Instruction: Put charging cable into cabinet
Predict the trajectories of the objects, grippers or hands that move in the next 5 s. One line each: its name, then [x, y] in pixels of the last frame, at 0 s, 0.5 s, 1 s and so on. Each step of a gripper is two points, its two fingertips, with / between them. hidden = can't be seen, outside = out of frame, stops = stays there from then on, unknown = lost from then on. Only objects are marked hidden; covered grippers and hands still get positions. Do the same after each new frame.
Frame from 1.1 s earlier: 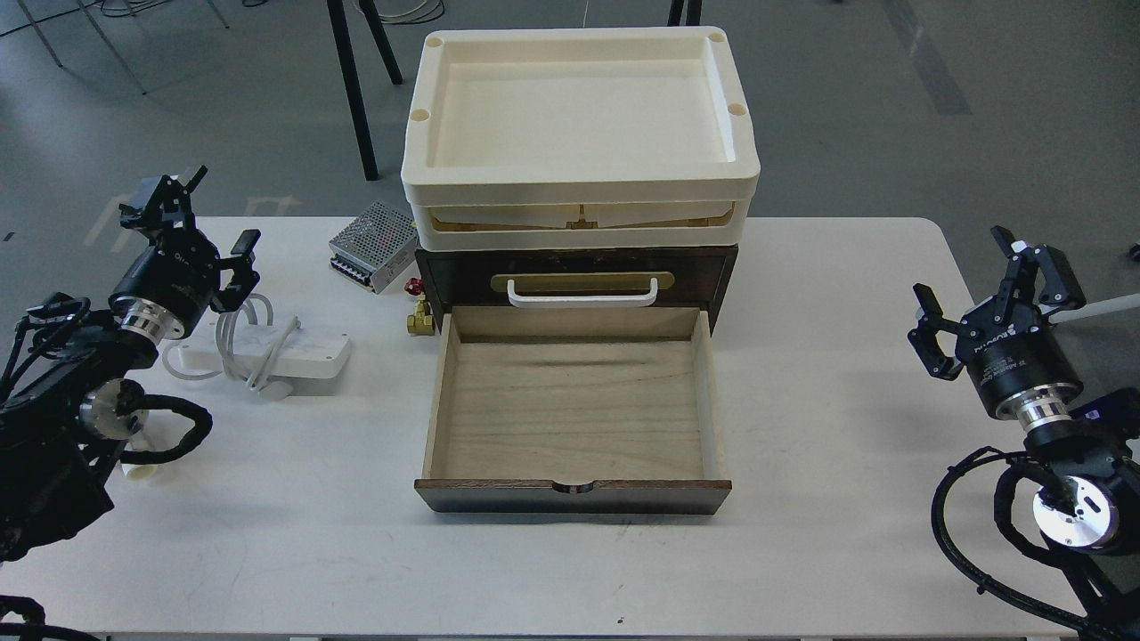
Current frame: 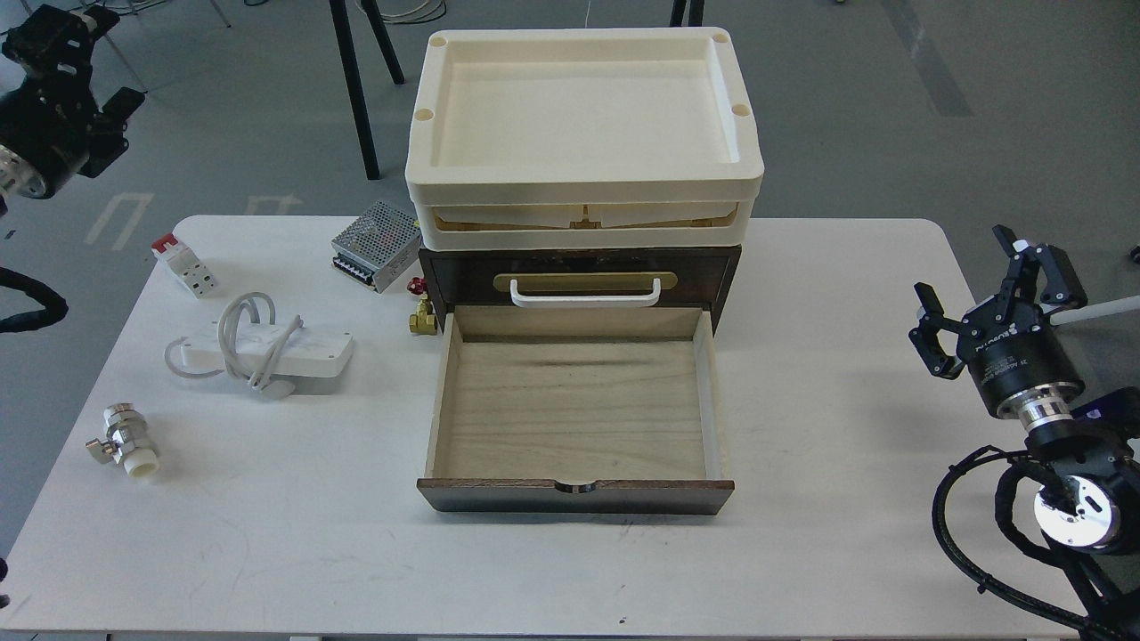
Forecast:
left gripper: [114, 16]/[141, 96] [244, 43]/[253, 57] [278, 241]/[283, 250] [255, 294]/[253, 306] [251, 327]/[246, 341] [233, 334]/[229, 348] [217, 331]/[216, 347] outside outside outside outside

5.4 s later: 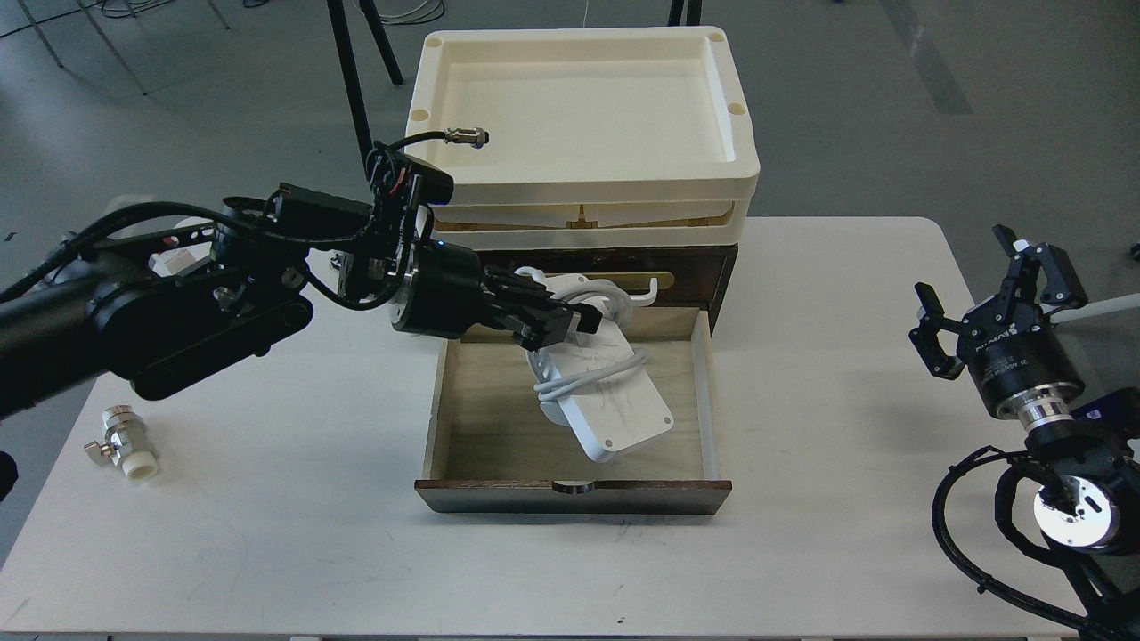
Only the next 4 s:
white power strip with coiled cable: [597, 372] [604, 388] [614, 388] [605, 384] [591, 381] stops
left gripper: [598, 315]/[577, 328] [598, 336]/[574, 351] [609, 340]/[582, 353] [606, 346]/[581, 360] [601, 357]/[579, 370] [599, 371]/[577, 382] [589, 345]/[567, 360] [510, 329]/[485, 345] [365, 257]/[345, 292]

